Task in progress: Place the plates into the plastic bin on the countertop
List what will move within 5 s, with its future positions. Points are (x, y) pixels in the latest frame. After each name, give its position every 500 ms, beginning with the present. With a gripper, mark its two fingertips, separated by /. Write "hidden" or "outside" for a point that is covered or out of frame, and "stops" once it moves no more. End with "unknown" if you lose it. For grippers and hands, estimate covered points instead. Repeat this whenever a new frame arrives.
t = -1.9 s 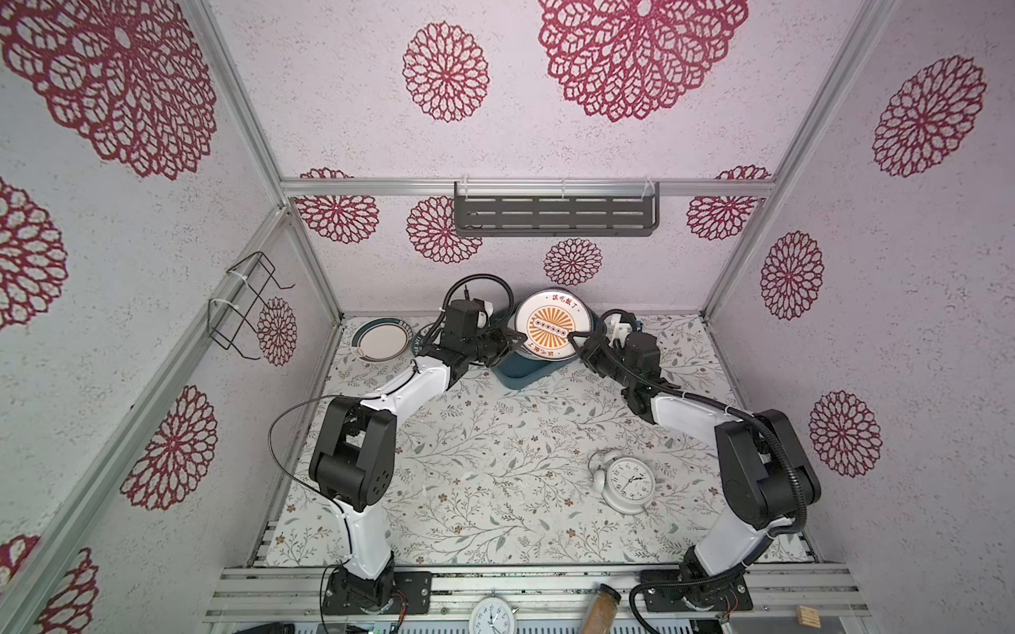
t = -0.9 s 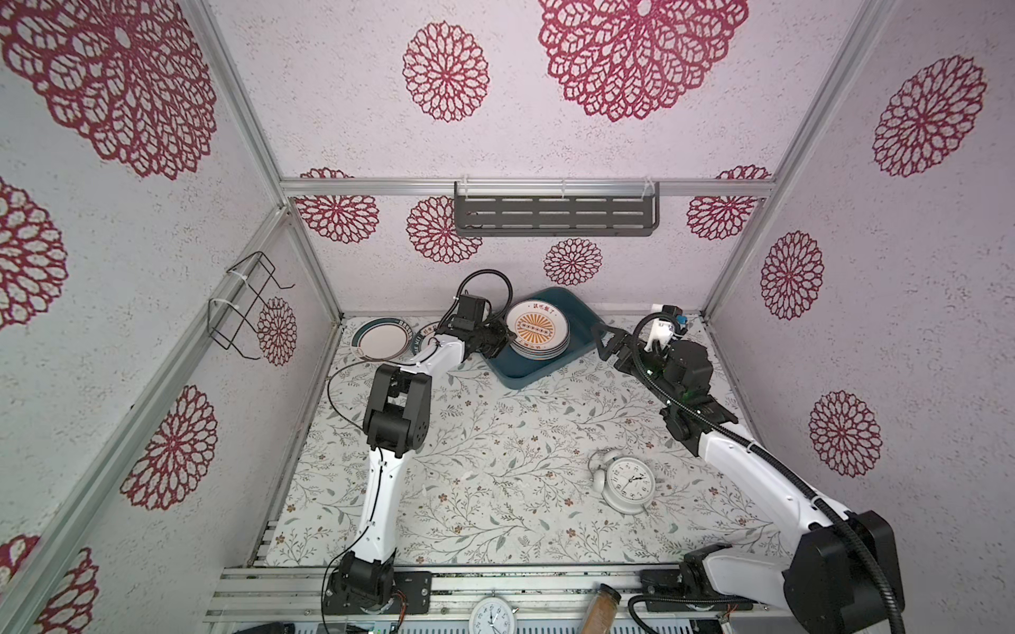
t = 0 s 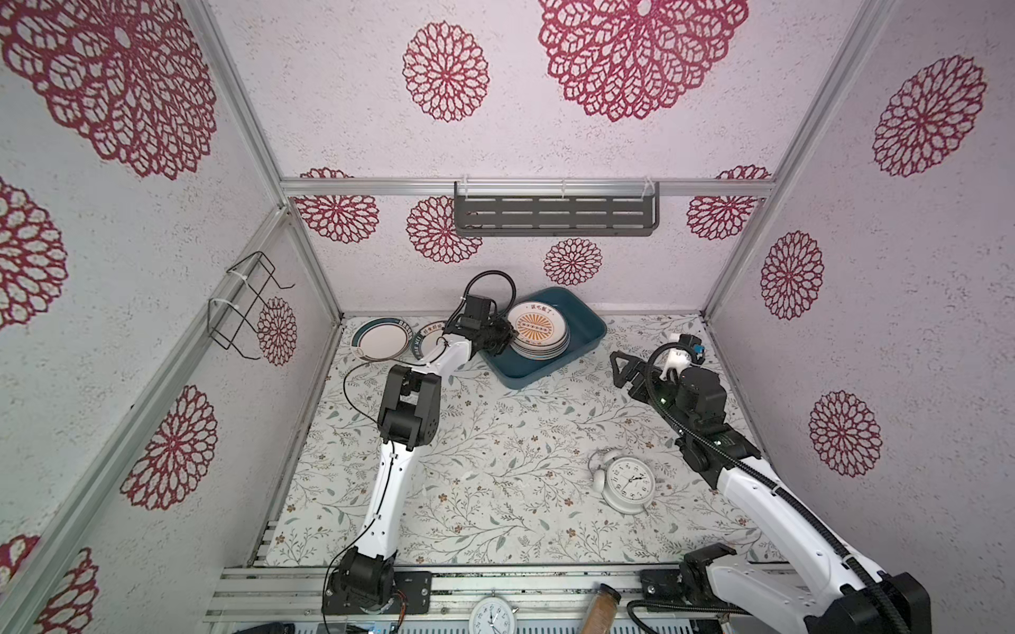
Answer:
robot's left gripper: (517, 335)/(519, 332) (514, 338)/(527, 322) (508, 343)/(527, 326) (494, 332)/(519, 315) (429, 360)/(450, 335) (412, 377)/(426, 349) (423, 380)/(432, 355) (429, 369)/(431, 361) (430, 366)/(430, 364) (426, 368)/(427, 366) (414, 352)/(414, 351)
robot's right gripper: (613, 355)/(643, 368) (619, 356)/(651, 371) (628, 354)/(660, 371) (630, 354)/(661, 370) (603, 353)/(632, 366) (534, 358)/(560, 363) (524, 359)/(550, 362) (535, 358)/(562, 362) (538, 361)/(566, 366) (539, 362)/(568, 367) (548, 359)/(576, 364)

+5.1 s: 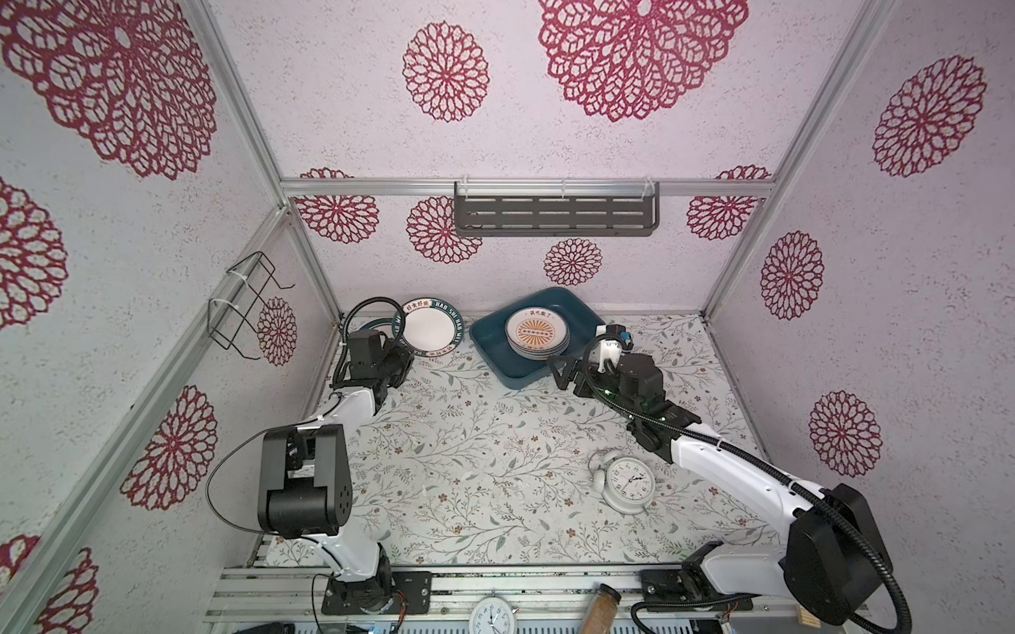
plate with lettered green rim: (428, 327) (431, 334) (454, 315) (491, 313) (524, 312) (536, 318) (536, 322) stops
robot's left gripper: (412, 351)/(413, 349) (413, 357)/(414, 355) (433, 336)/(434, 334) (475, 323)/(476, 321) (503, 328)/(504, 327) (515, 333)/(516, 332) (517, 337)/(518, 335) (517, 341)/(521, 335) (514, 343)/(528, 326) (500, 335)/(523, 312) (472, 324)/(496, 301)
robot's right gripper: (549, 359)/(578, 364) (566, 353)/(595, 360) (587, 356)/(618, 366) (618, 354)/(652, 367) (627, 358)/(661, 372) stops

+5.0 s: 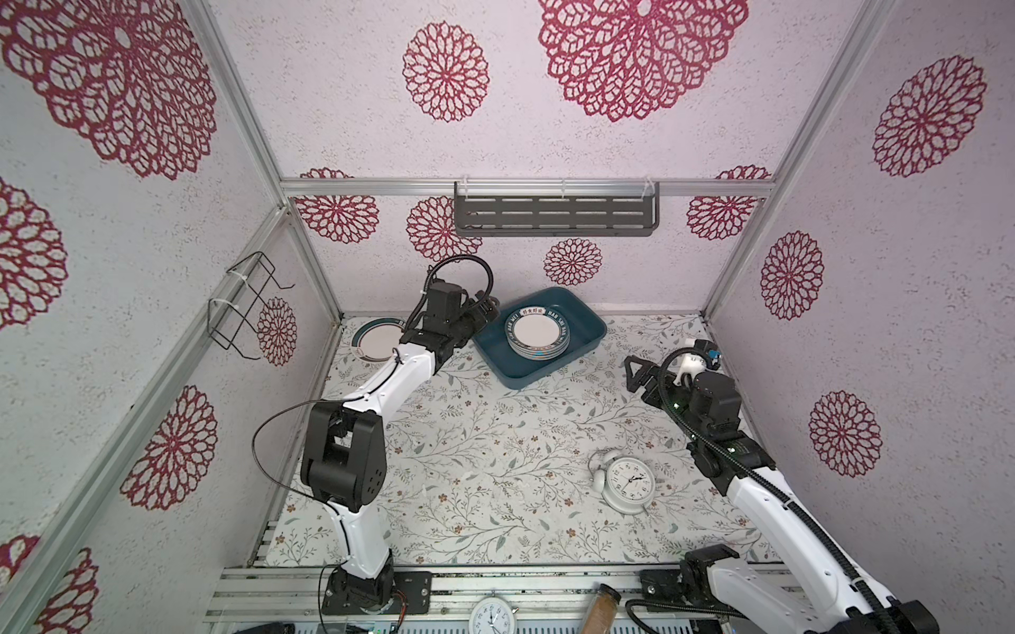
plate with green and red rings: (382, 339) (382, 339) (382, 339) (382, 339) (382, 339) (382, 339) (382, 339) (385, 336) (395, 342) (417, 300) (472, 292)
robot's left gripper: (471, 324)/(496, 301) (421, 337)/(446, 311) (373, 366)/(395, 336) (358, 395)/(369, 361) (365, 392)/(369, 360) (364, 376)/(366, 349) (369, 361)/(370, 349) (373, 358)/(373, 356) (382, 361)/(382, 360) (400, 322)/(401, 320) (453, 309)/(454, 308)
robot's right gripper: (627, 359)/(658, 374) (617, 355)/(646, 370) (564, 349)/(592, 358) (509, 354)/(535, 358) (503, 355)/(530, 358) (511, 354)/(541, 358) (515, 355)/(547, 359) (518, 353)/(550, 357) (530, 356)/(563, 361) (565, 357)/(598, 364) (604, 349)/(638, 360)

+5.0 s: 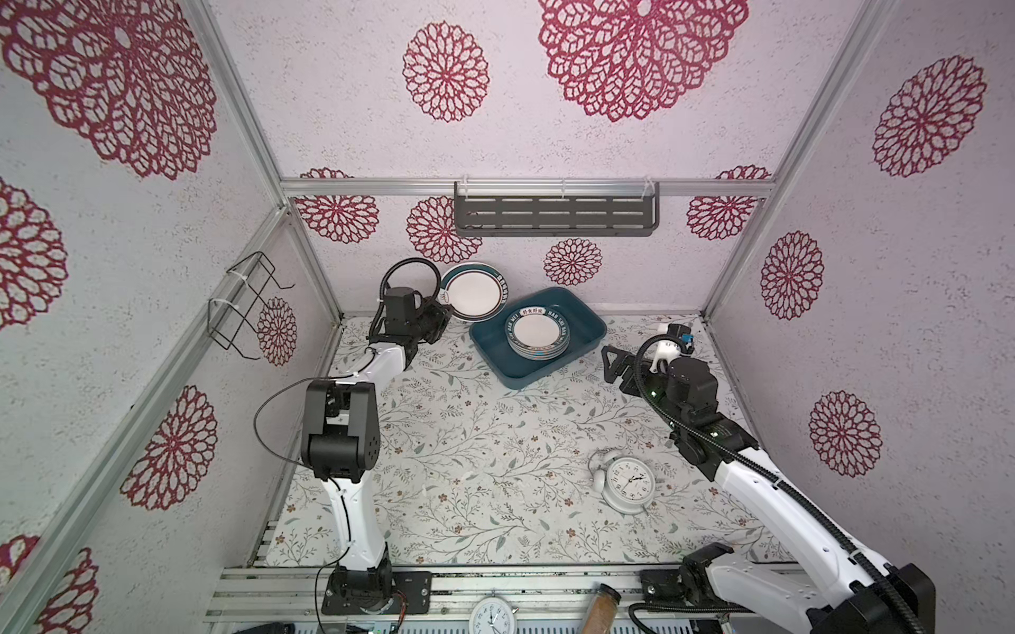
plate with green and red rings: (473, 292) (522, 304) (534, 318) (536, 324) stops
robot's left gripper: (453, 309)/(454, 308) (499, 318)/(499, 316) (514, 329)/(515, 328) (517, 334)/(518, 332) (516, 331)/(520, 326) (513, 335)/(524, 322) (511, 336)/(528, 319) (501, 342)/(522, 327) (482, 324)/(512, 310) (400, 344)/(438, 331) (335, 416)/(376, 398)
robot's right gripper: (604, 349)/(638, 360) (613, 355)/(649, 367) (616, 358)/(652, 370) (618, 358)/(654, 371) (620, 358)/(656, 371) (622, 359)/(658, 372) (625, 363)/(662, 377) (625, 363)/(662, 377) (631, 367)/(670, 380) (653, 373)/(699, 384) (692, 408)/(738, 424)

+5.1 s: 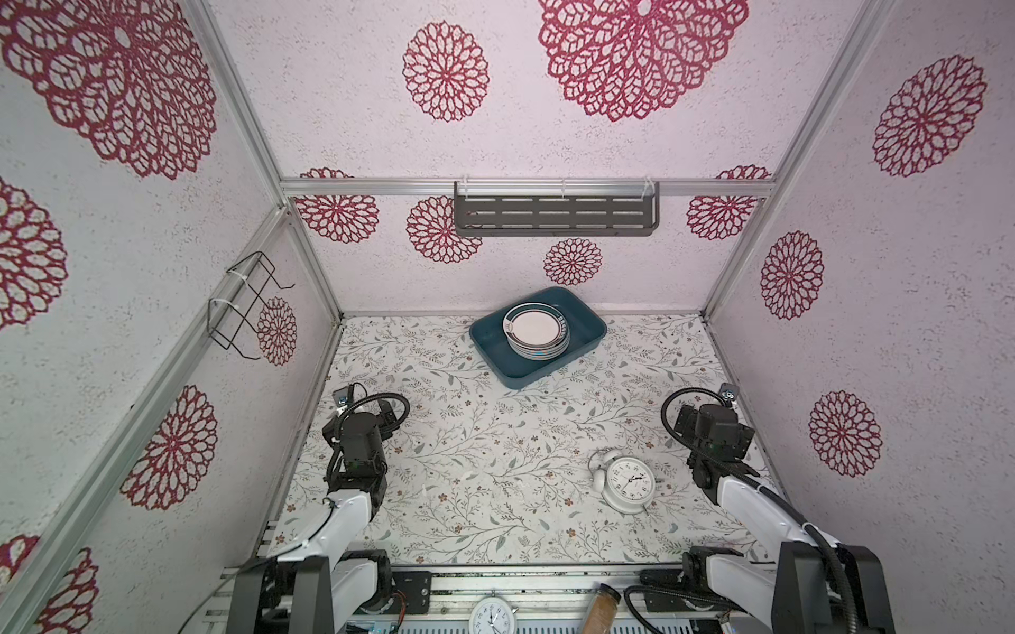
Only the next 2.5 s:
robot's left gripper: (338, 418)/(379, 401) (348, 406)/(387, 394) (337, 395)/(376, 382) (341, 396)/(380, 383) stops
robot's right gripper: (691, 410)/(736, 426) (680, 408)/(723, 422) (672, 400)/(715, 410) (654, 410)/(695, 416) (655, 399)/(696, 405) (653, 399)/(695, 404)

